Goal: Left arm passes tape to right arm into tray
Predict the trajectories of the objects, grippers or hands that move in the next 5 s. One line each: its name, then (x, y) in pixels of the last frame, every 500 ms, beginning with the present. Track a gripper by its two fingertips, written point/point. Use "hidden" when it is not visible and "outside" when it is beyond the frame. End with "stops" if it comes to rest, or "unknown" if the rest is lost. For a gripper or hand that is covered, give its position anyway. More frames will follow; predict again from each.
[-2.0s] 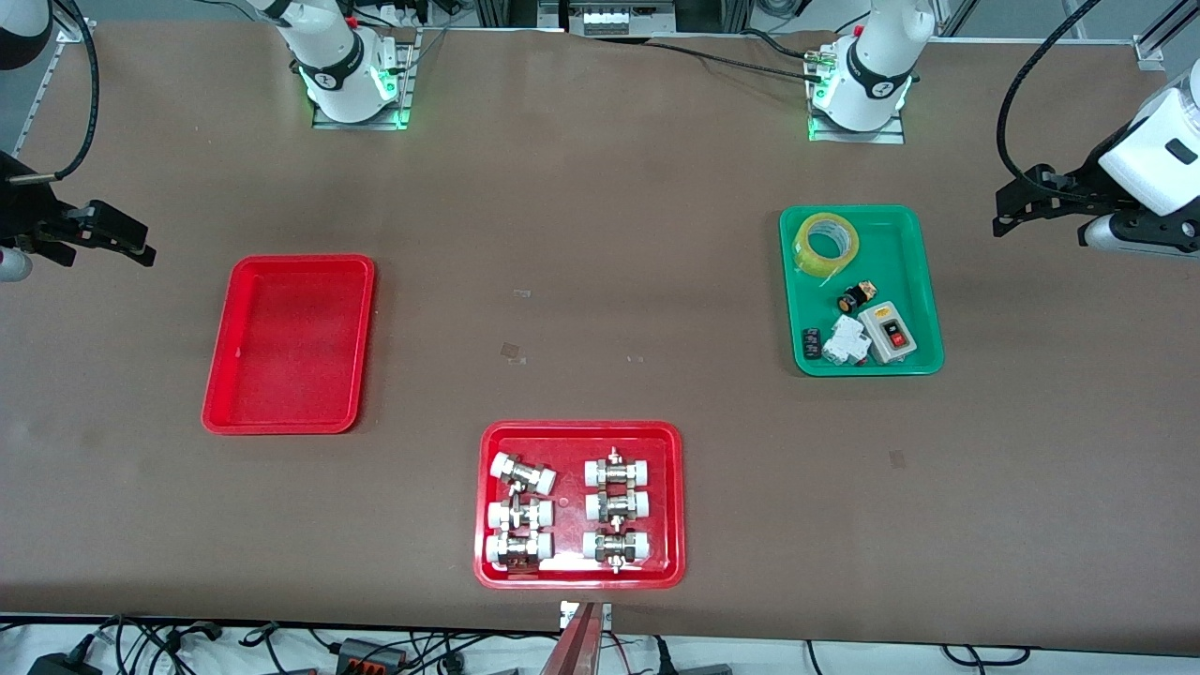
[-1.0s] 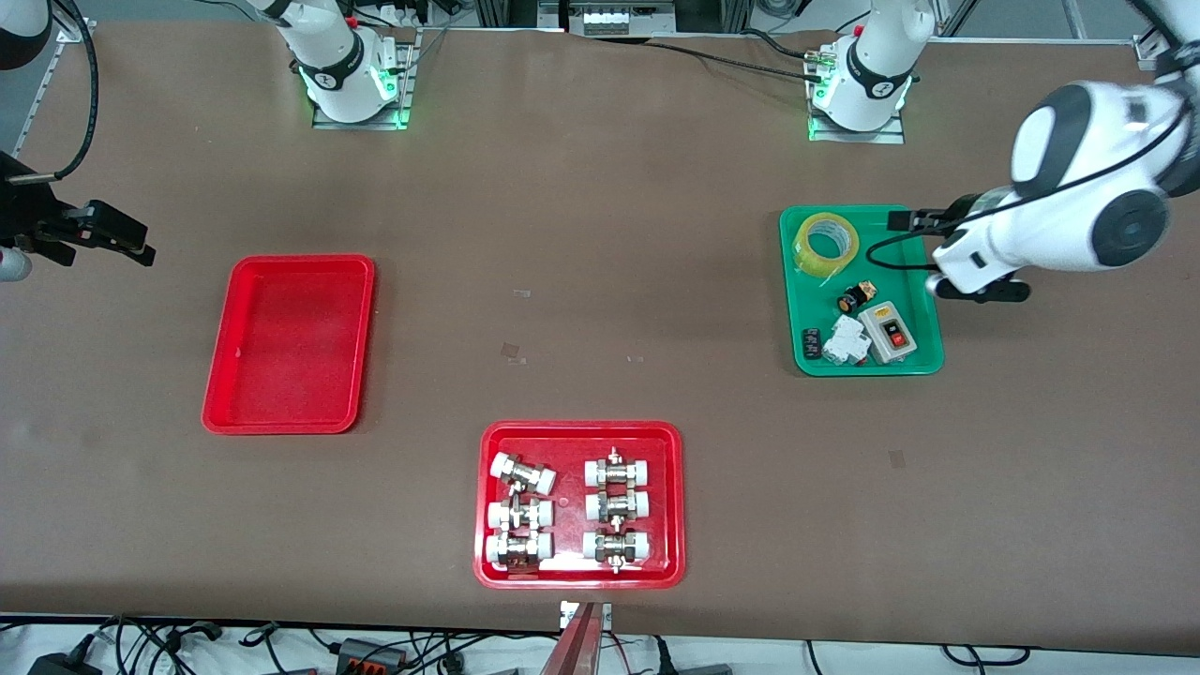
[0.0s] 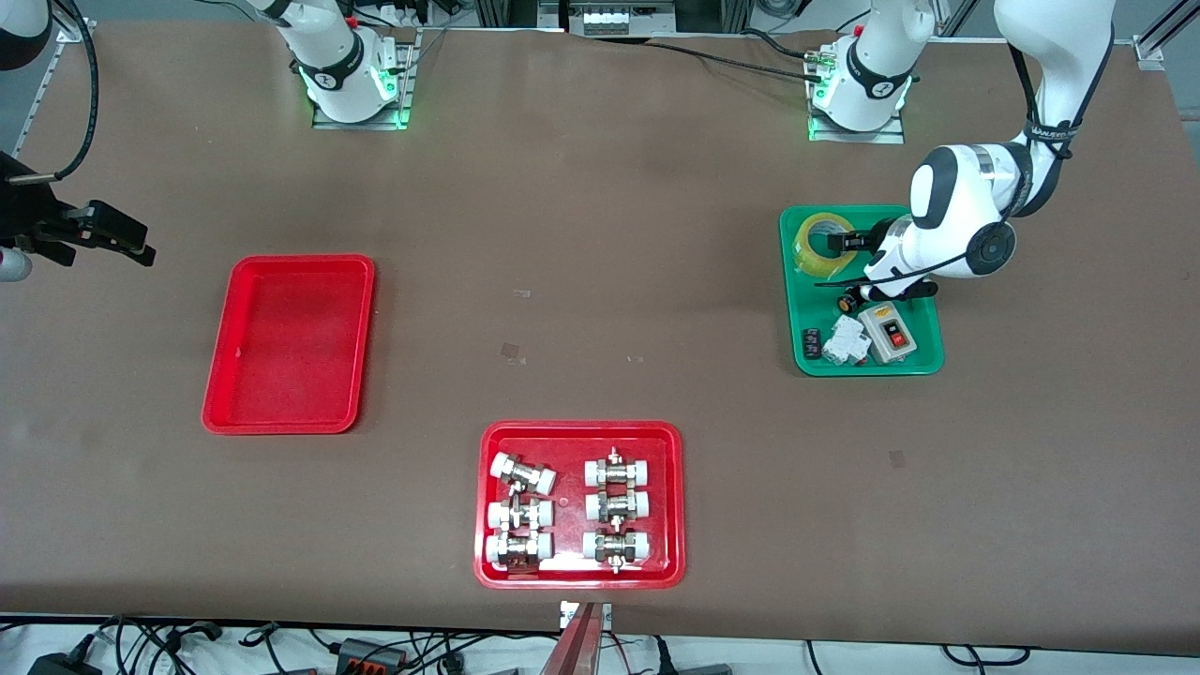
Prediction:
yellow tape roll: (825, 244) (827, 247) (829, 250) (824, 251) (698, 209) (590, 177) (549, 182) stops
robot's left gripper: (831, 240)/(871, 237) (843, 240)/(853, 239) (848, 246)/(858, 246) (852, 251)/(863, 253) (730, 215)/(741, 216) (617, 171)/(629, 172) (574, 175)/(586, 174) stops
robot's right gripper: (73, 259)/(148, 260) (73, 259)/(148, 260) (73, 259)/(148, 260) (74, 260)/(149, 260) (78, 263)/(152, 264) (116, 256)/(186, 254) (246, 262)/(309, 246) (364, 232)/(414, 203) (474, 233)/(524, 211) (513, 212)/(566, 189) (517, 206)/(571, 183)

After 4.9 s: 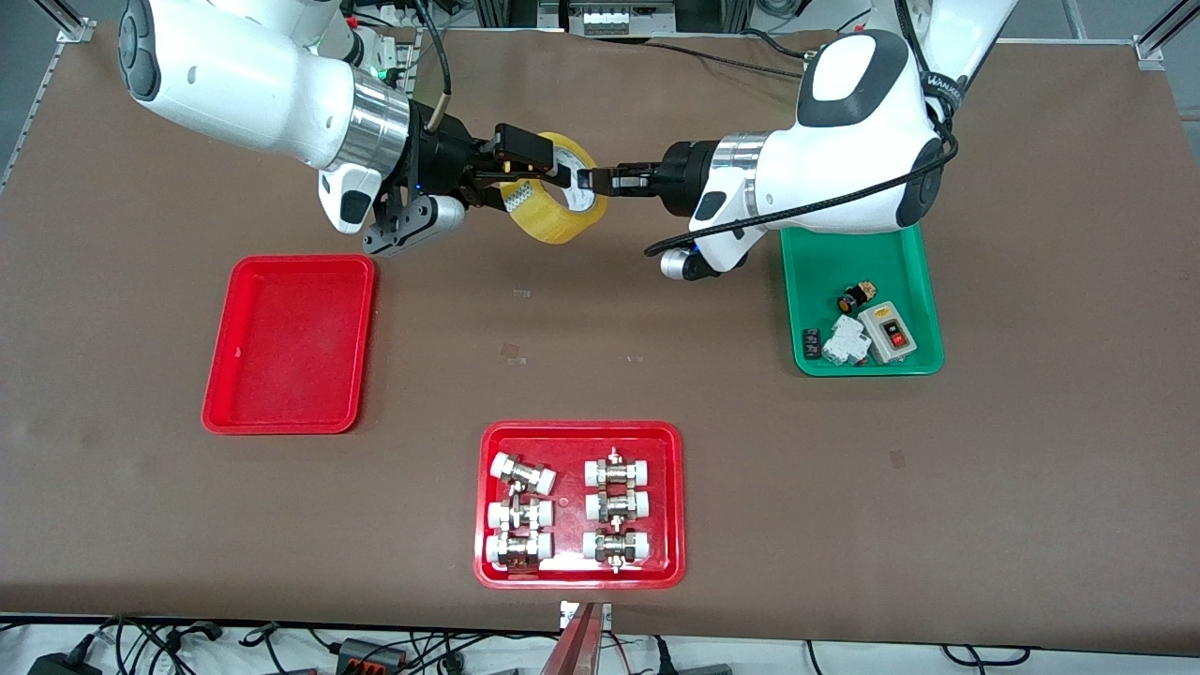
yellow tape roll: (555, 188) (556, 188) (557, 188) (557, 188) (555, 190) (500, 228) (398, 297) (307, 356) (297, 349) (313, 338) (312, 335)
robot's left gripper: (578, 179)/(590, 179) (579, 179)/(590, 179) (579, 179)/(590, 179) (579, 179)/(590, 178) (581, 179)/(610, 177) (684, 194)/(732, 188) (809, 202)/(866, 205) (962, 207)/(1028, 225) (1023, 238)/(1097, 247) stops
robot's right gripper: (518, 205)/(572, 182) (510, 206)/(564, 184) (513, 206)/(563, 185) (528, 202)/(559, 188) (528, 203)/(559, 190) (497, 248)/(526, 238) (366, 340)/(386, 345) (278, 354)/(290, 359) (279, 349)/(287, 350) (296, 336)/(304, 337) (281, 328)/(296, 328)

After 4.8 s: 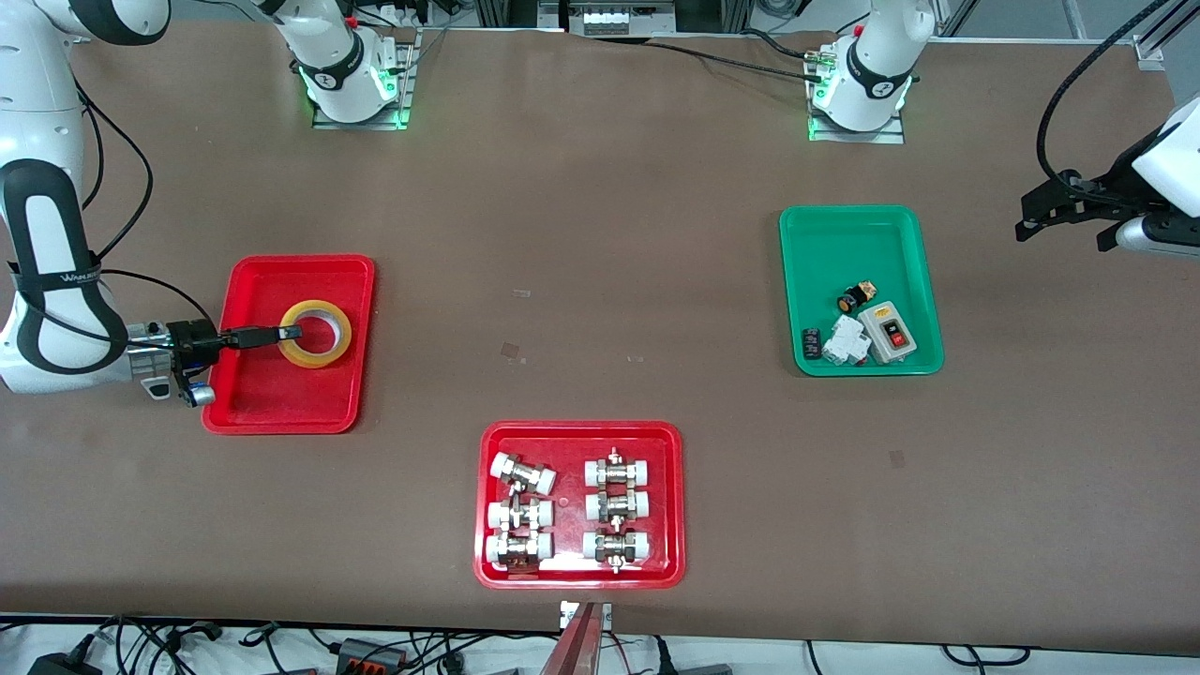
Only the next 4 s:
robot's right gripper: (289, 330)/(300, 331) (261, 325)/(283, 322) (200, 334)/(238, 325) (157, 309)/(220, 311) (95, 312)/(166, 316) (61, 333)/(138, 335) (51, 313)/(128, 315) (72, 276)/(146, 278) (79, 257)/(152, 258)

